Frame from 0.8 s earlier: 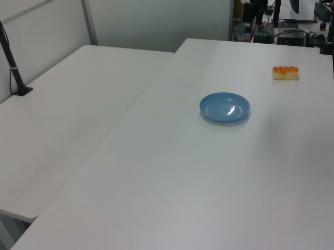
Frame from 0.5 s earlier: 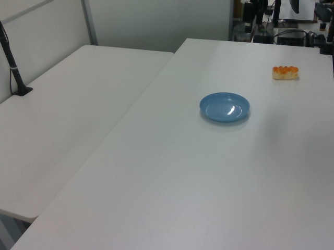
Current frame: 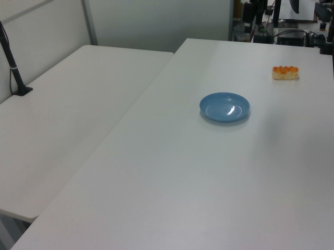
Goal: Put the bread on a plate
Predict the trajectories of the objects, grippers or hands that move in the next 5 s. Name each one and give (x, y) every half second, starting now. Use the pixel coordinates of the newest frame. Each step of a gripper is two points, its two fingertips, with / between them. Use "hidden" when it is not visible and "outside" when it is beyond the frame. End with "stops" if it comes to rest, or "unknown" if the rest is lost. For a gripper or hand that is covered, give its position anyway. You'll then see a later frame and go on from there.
robot gripper: (248, 32)/(260, 30) (248, 33)/(260, 31) (248, 33)/(259, 31) (252, 35)/(261, 33) (266, 36)/(269, 33) (287, 37)/(288, 32) (291, 51)/(291, 44) (285, 65)/(286, 57) (287, 70)/(288, 62) (287, 75)/(288, 68) (284, 74)/(285, 69)

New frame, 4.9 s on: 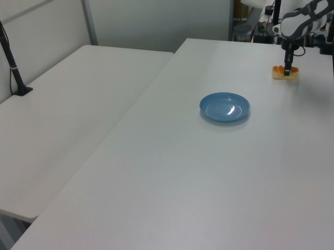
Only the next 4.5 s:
bread with orange top: (285, 72) (266, 65) (248, 60) (236, 73) (228, 91) (223, 100) (222, 103) stops
robot gripper: (287, 75)/(288, 70) (267, 67)/(269, 62) (248, 63)/(252, 57) (235, 75)/(240, 69) (228, 93)/(232, 88) (222, 103)/(227, 97) (220, 105)/(227, 97) (221, 96)/(233, 85) (237, 51)/(251, 40) (252, 23)/(265, 18)

